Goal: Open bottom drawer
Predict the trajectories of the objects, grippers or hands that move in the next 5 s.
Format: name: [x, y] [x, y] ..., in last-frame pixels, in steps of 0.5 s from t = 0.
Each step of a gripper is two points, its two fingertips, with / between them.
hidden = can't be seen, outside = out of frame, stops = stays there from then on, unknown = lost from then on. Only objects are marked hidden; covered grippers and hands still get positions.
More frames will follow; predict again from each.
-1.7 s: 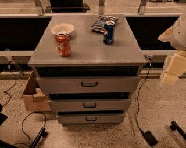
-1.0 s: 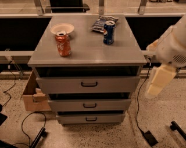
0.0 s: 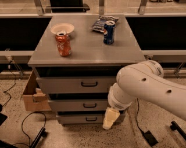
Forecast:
robot gripper with yellow fingers: [106, 128]/[111, 88] [104, 134]/[107, 96] [106, 142]/[107, 110] [109, 147]/[108, 123] [111, 147]/[110, 127] [113, 147]/[111, 126] [111, 147]/[111, 127] [108, 147]/[110, 127] [104, 147]/[106, 123] [103, 142]/[104, 118] [104, 138]/[104, 114]

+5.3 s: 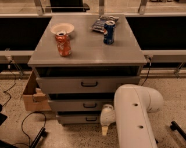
gray drawer with black handle: [91, 118] [91, 118] [91, 119] [91, 122] [91, 126] [91, 124] [91, 122] [91, 123] [91, 123] [91, 125] [91, 126]
robot gripper with yellow fingers: [104, 135]/[104, 112] [104, 132]/[104, 112] [105, 126]/[105, 116] [108, 130]/[107, 122] [111, 134]/[110, 127] [111, 137]/[110, 122] [111, 140]/[110, 118] [112, 137]/[111, 122] [115, 135]/[115, 128] [115, 136]/[115, 129] [116, 137]/[116, 130]

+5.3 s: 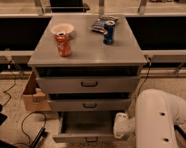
gray drawer with black handle: [91, 127] [91, 127] [91, 127] [91, 127] [91, 130] [91, 132] stops
robot gripper with yellow fingers: [117, 137]/[116, 131] [116, 141]/[116, 128] [116, 145]/[116, 125] [115, 147]/[116, 127] [115, 147]/[116, 138] [115, 147]/[116, 137] [115, 147]/[116, 137] [115, 147]/[115, 137] [115, 147]/[115, 137] stops

